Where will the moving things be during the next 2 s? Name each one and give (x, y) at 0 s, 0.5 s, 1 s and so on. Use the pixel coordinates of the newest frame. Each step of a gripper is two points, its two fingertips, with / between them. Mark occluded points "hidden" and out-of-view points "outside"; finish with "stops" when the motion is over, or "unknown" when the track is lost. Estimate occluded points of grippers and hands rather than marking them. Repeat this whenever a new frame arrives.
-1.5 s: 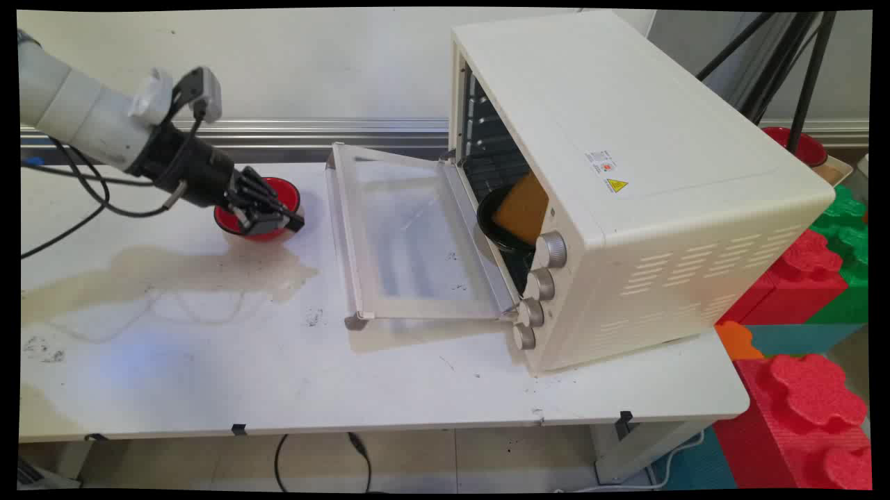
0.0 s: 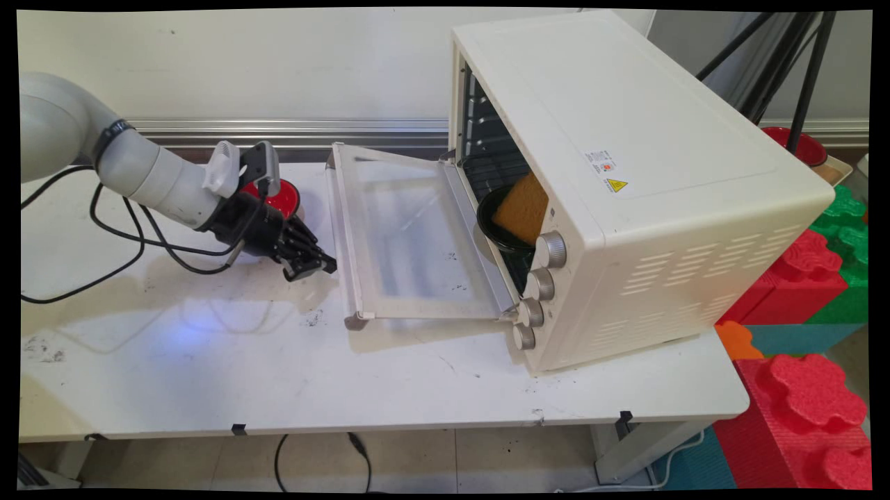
glass oven door with handle: (410, 235) (413, 228) (415, 222) (420, 214) (433, 198)
black robot gripper: (331, 271)/(337, 264) (336, 252)/(340, 245) (342, 234)/(344, 226) (351, 214)/(352, 205) (372, 185)/(373, 176)

